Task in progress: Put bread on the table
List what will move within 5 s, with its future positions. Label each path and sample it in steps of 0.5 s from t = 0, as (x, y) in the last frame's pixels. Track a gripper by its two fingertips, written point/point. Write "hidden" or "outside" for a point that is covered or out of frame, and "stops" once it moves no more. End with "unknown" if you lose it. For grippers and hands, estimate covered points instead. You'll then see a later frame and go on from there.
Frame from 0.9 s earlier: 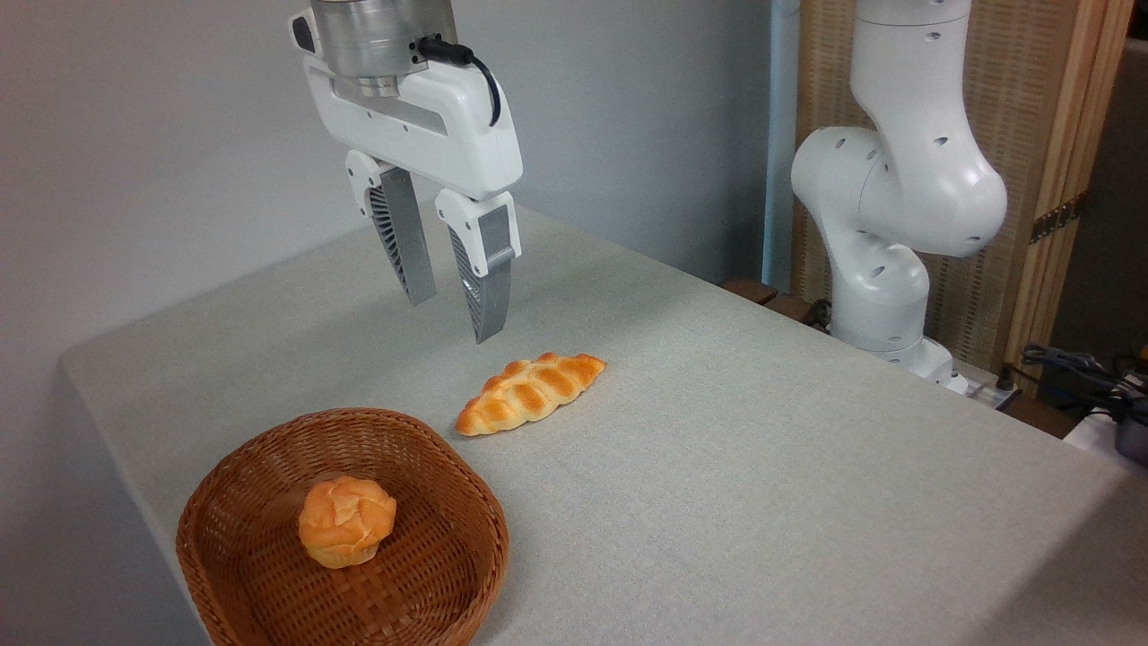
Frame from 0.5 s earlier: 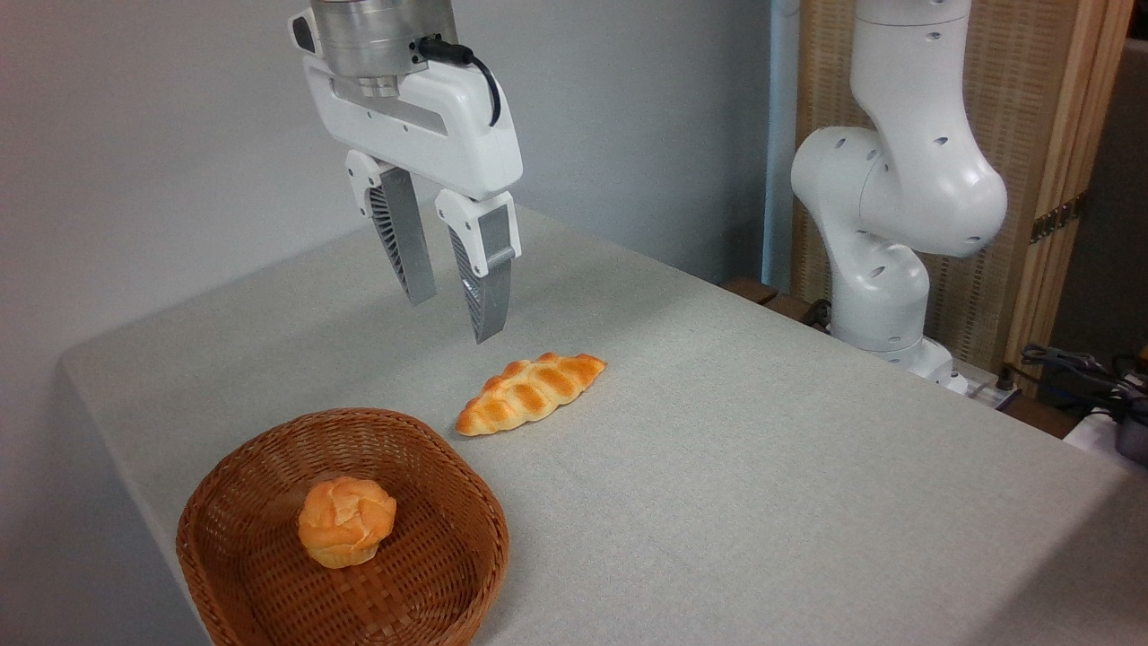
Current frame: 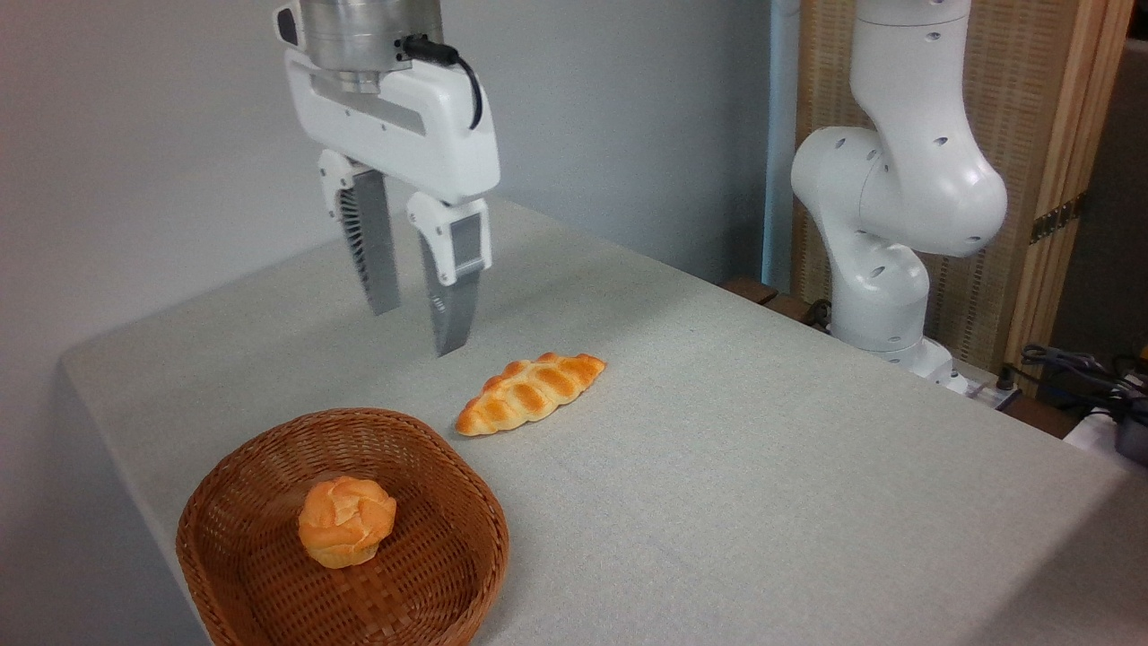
round orange muffin bread: (346, 522) (346, 522) (343, 525) (340, 521) (342, 523) (346, 527) (346, 525) (361, 465) (460, 445) (580, 439) (609, 445)
robot gripper: (386, 309)/(450, 350) (339, 400)/(389, 452) (329, 490)/(368, 539) (325, 509)/(364, 558) (329, 514)/(361, 554) (336, 522)/(358, 547) (339, 524)/(353, 538) (355, 459)/(372, 472) (451, 440)/(468, 454) (567, 435)/(583, 451) (546, 374)/(579, 405)

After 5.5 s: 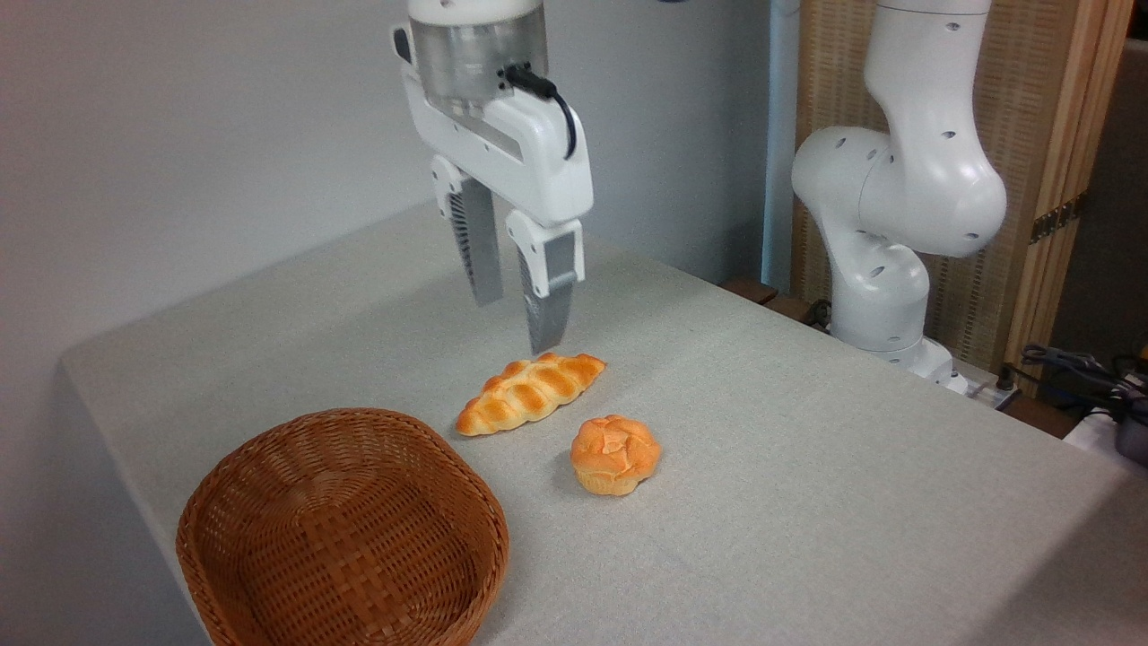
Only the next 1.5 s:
robot gripper: (490, 300)/(545, 348) (473, 301)/(533, 345) (457, 302)/(520, 343) (447, 303)/(513, 341)

